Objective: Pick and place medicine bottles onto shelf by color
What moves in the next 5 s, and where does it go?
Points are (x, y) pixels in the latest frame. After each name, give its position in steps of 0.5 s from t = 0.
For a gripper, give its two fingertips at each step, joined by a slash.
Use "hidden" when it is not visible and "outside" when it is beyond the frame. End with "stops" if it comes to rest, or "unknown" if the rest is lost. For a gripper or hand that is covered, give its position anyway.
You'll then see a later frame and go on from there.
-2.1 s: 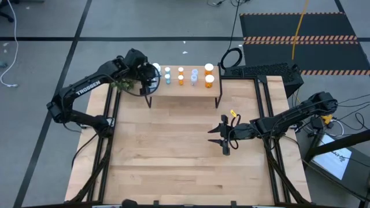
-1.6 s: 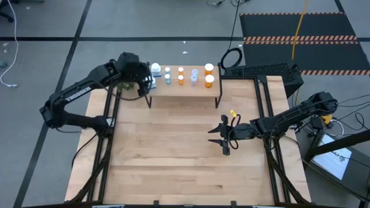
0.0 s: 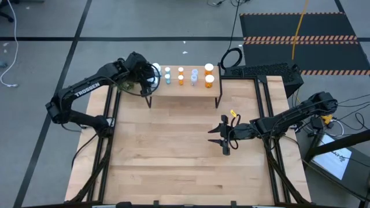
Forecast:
robot's left gripper: (152, 76)/(154, 83) (153, 75)/(156, 83) (153, 74)/(156, 82) (144, 73)/(148, 82) (146, 99)/(148, 104) (157, 119)/(158, 122) (158, 126)/(158, 128) (158, 120)/(158, 122) (159, 123)/(159, 123) (156, 127)/(156, 127) (154, 130)/(154, 130)
robot's right gripper: (208, 140)/(208, 133) (208, 140)/(208, 133) (208, 140)/(208, 133) (207, 139)/(207, 132) (212, 122)/(212, 121) (215, 121)/(215, 121) (219, 125)/(219, 125) (226, 126)/(226, 126) (227, 127)/(227, 127) (229, 129)/(229, 129) (231, 128)/(231, 128)

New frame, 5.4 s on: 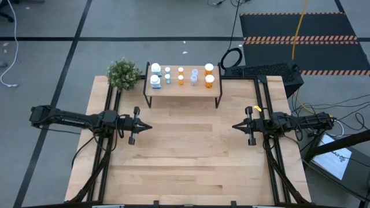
robot's left gripper: (152, 128)/(152, 128) (150, 128)/(150, 128) (148, 129)/(148, 129) (148, 129)/(148, 129) (147, 129)/(147, 129) (146, 124)/(146, 124) stops
robot's right gripper: (232, 127)/(232, 127) (232, 124)/(232, 124) (232, 119)/(232, 119) stops

